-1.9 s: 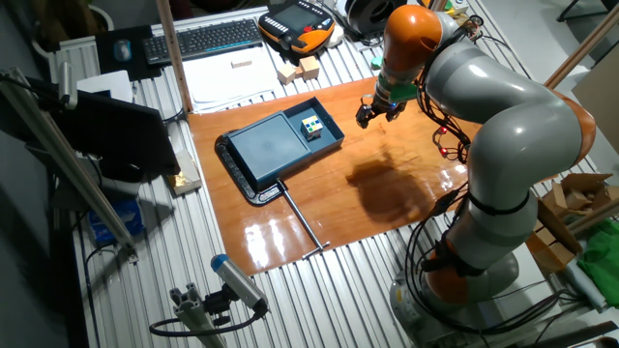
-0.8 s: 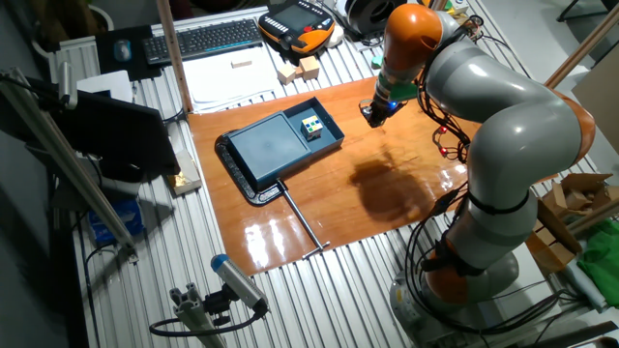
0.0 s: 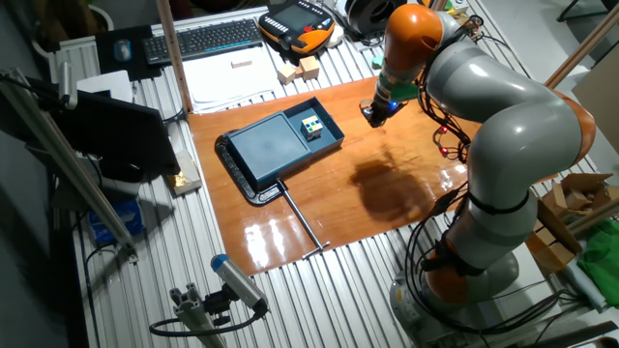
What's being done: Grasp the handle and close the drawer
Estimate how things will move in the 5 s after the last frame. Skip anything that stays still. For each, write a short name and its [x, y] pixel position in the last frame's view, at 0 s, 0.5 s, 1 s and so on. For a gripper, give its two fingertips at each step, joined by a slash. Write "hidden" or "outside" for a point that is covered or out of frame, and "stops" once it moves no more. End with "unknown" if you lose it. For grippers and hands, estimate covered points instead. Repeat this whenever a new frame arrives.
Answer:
gripper: [373, 125]/[373, 125] [370, 127]/[370, 127] [366, 128]/[366, 128] [364, 129]/[364, 129] [363, 129]/[363, 130] [362, 125]/[362, 125] [362, 126]/[362, 126] [362, 126]/[362, 126] [362, 126]/[362, 126] [358, 121]/[358, 121] [354, 120]/[354, 120]

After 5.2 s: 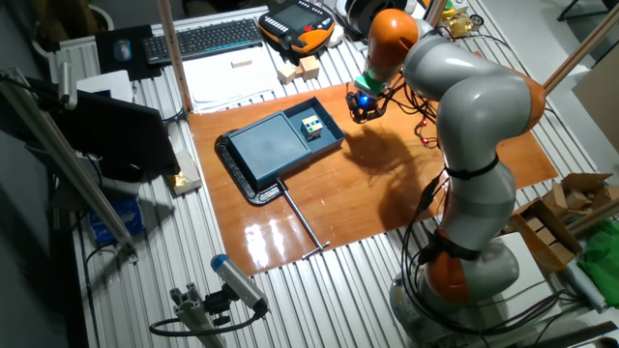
gripper: [354, 121]/[354, 121] [354, 121]/[354, 121] [351, 119]/[351, 119] [348, 116]/[348, 116] [343, 116]/[343, 116] [340, 117]/[340, 117] [340, 117]/[340, 117] [340, 117]/[340, 117] [339, 117]/[339, 117] [337, 114]/[341, 120] [332, 109]/[342, 122]

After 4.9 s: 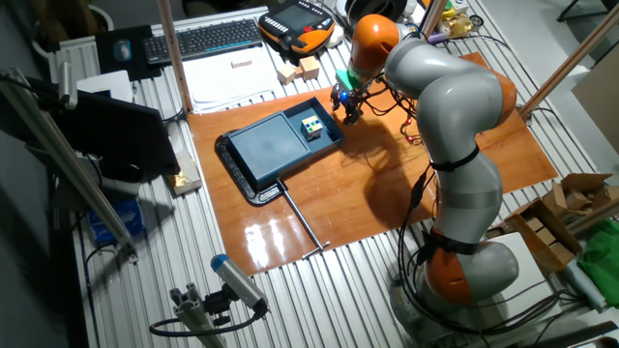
gripper: [334, 111]/[342, 122] [330, 110]/[339, 123] [327, 111]/[336, 123] [326, 111]/[334, 124] [325, 112]/[334, 124] [325, 113]/[333, 125] stops

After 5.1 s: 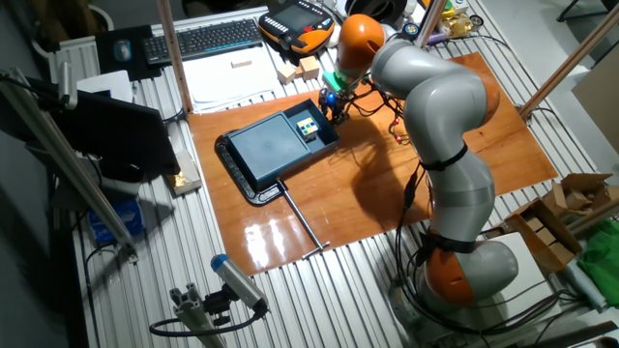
dark blue drawer: [298, 136] [295, 138] [292, 139] [290, 141] [289, 142] [286, 143] [283, 144] [280, 146] [278, 147] stops
small Rubik's cube: [308, 130] [305, 130] [302, 132] [300, 133] [298, 134] [296, 135] [293, 137] hidden hidden hidden hidden
gripper: [322, 117]/[328, 125] [320, 117]/[326, 125] [317, 119]/[323, 127] [314, 121]/[320, 128] [313, 122]/[319, 130] [310, 124]/[316, 131] [308, 125]/[314, 132] [306, 126]/[312, 134] [304, 127]/[310, 135] stops

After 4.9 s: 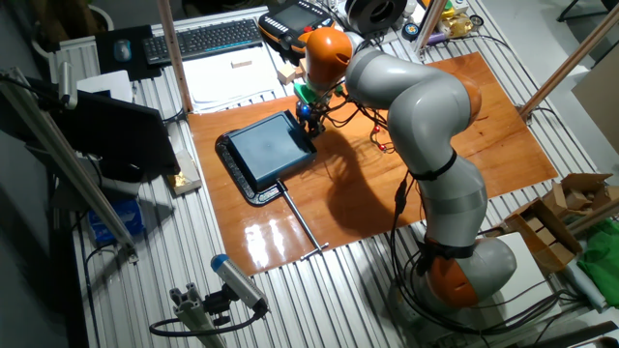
gripper: [301, 129]/[307, 137] [299, 129]/[305, 137] [298, 130]/[304, 138] [297, 131]/[302, 139] [295, 132]/[301, 140] [295, 133]/[300, 141] [294, 131]/[301, 141] [294, 123]/[306, 141] [304, 114]/[316, 130] [321, 113]/[328, 120] [333, 115]/[334, 115]

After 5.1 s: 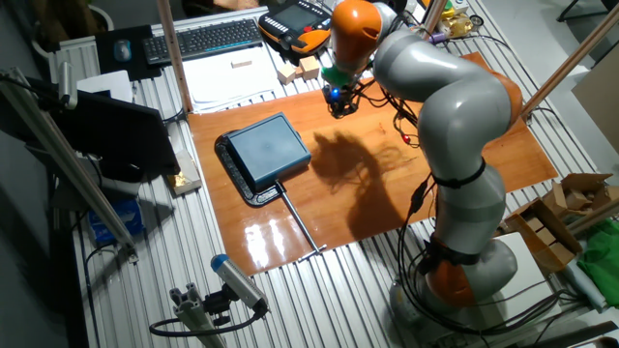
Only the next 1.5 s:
gripper: [334, 115]/[334, 115] [340, 114]/[341, 114] [346, 115]/[346, 115] [350, 117]/[350, 117]

